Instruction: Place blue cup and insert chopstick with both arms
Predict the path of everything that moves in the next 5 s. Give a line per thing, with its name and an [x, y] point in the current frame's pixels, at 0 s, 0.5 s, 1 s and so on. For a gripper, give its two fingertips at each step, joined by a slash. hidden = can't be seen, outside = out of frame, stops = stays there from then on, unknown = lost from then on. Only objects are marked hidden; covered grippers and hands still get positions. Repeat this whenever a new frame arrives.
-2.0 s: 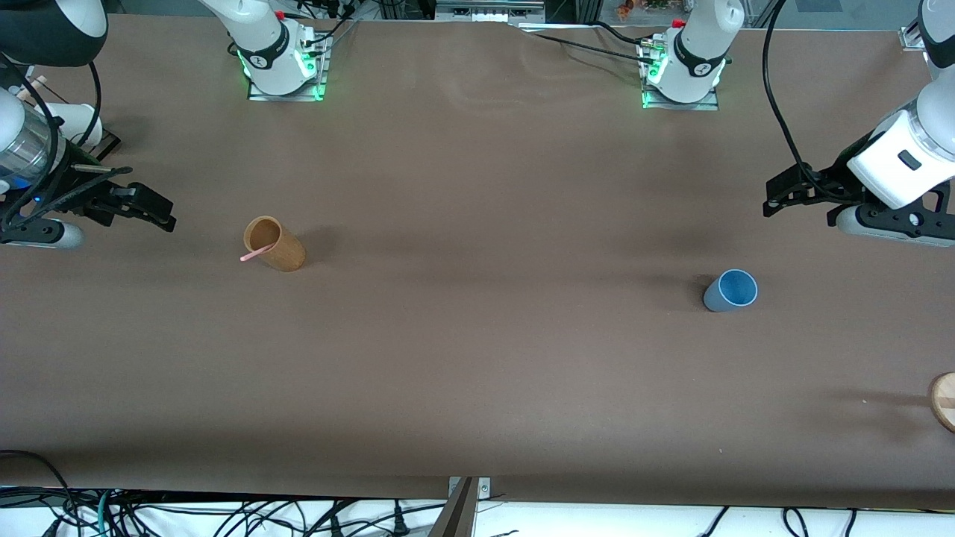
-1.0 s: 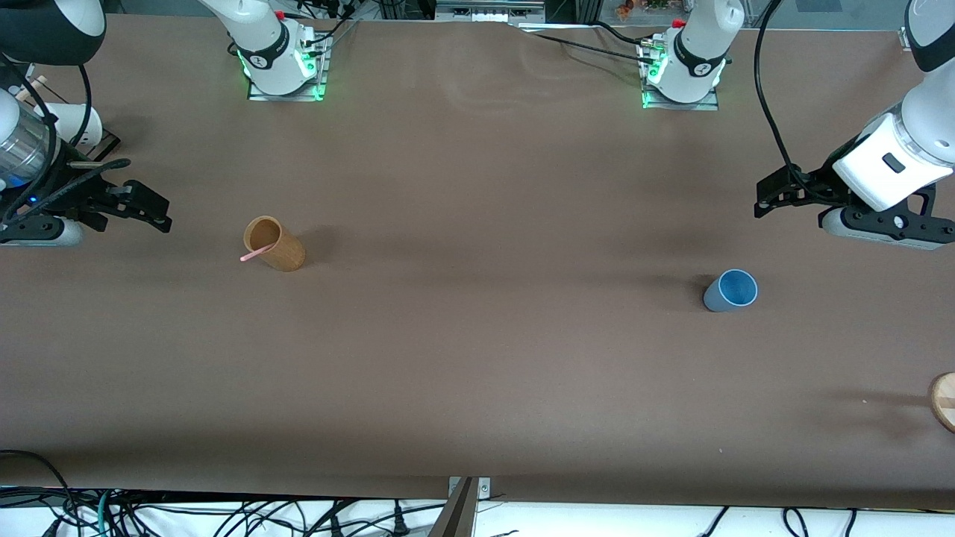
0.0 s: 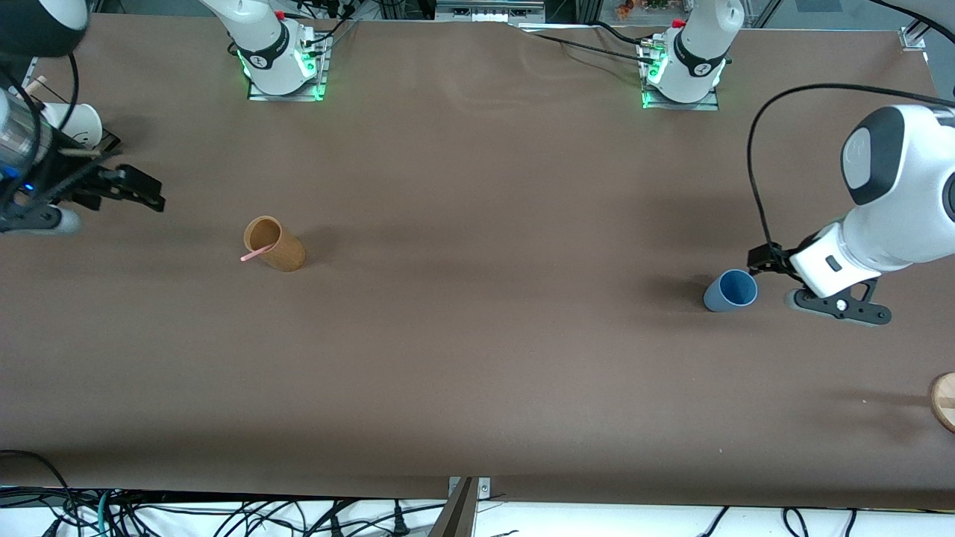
blue cup: [731, 291] [731, 291] [731, 291] [731, 291] [731, 291] [731, 291] [718, 292] [634, 278] [501, 254] hidden hidden
pink chopstick: [263, 251] [263, 251] [263, 251] [263, 251] [263, 251] [263, 251] [263, 251] [260, 250] [257, 249] [261, 240] [266, 231]
robot's left gripper: [753, 270]/[805, 281] [759, 270]/[803, 279] [737, 272]/[778, 281] [735, 277]/[776, 285] [733, 284]/[774, 292] [741, 292]/[760, 295] [745, 294]/[747, 295] [659, 294]/[661, 294] [521, 255]/[524, 256] [500, 252]/[502, 253] [498, 257]/[502, 258]
robot's right gripper: [103, 206]/[161, 208] [198, 265]/[248, 261] [216, 256]/[262, 251] [223, 257]/[262, 251] [233, 264]/[260, 260] [246, 264]/[266, 261] [252, 264]/[264, 261] [255, 263]/[260, 262] [243, 265]/[247, 264] [210, 240]/[215, 239] [234, 233]/[240, 232]

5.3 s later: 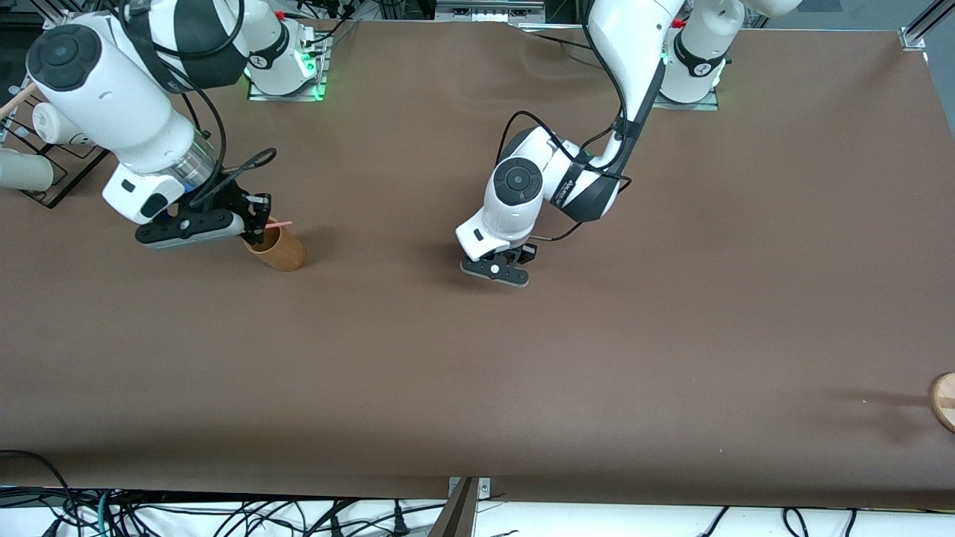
pink chopstick: [269, 225] [331, 233] [395, 241] [459, 249] [475, 256] [479, 262] stops
robot's left gripper: [487, 255]/[506, 260] [488, 254]/[532, 264] [604, 251]/[656, 252] [727, 237]/[777, 235] [793, 232]/[847, 239] [801, 225]/[859, 234] [829, 216]/[891, 223] [821, 213]/[885, 221] stops
robot's right gripper: [254, 241]/[259, 240] [290, 250]/[295, 249] [380, 254]/[385, 254] [449, 256]/[454, 256] [458, 259]/[463, 259] [457, 260]/[465, 261] [410, 255]/[452, 260] [258, 235]/[314, 237] [126, 215]/[185, 209] [119, 206]/[179, 199] [118, 204]/[177, 198]

